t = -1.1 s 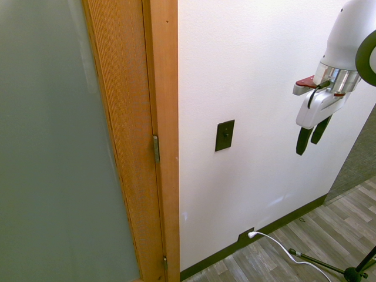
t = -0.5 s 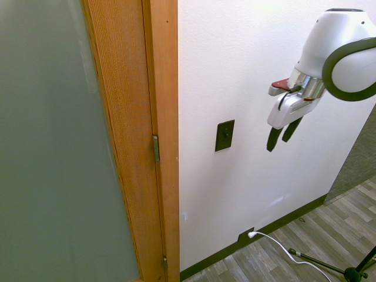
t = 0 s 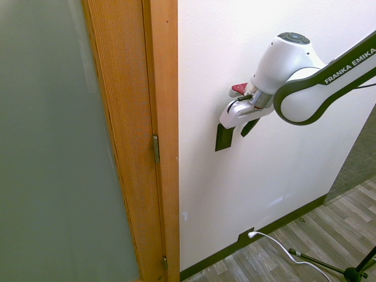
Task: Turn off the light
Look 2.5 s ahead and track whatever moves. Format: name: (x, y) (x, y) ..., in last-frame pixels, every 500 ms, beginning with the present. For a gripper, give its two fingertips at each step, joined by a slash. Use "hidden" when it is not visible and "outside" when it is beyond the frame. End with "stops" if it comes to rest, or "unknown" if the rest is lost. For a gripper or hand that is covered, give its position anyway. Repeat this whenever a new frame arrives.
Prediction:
robot gripper: (223, 145)/(243, 136) (224, 141)/(237, 135) (225, 137)/(231, 135) (224, 136)/(228, 135) (223, 140)/(227, 139) (226, 141)/(229, 140)

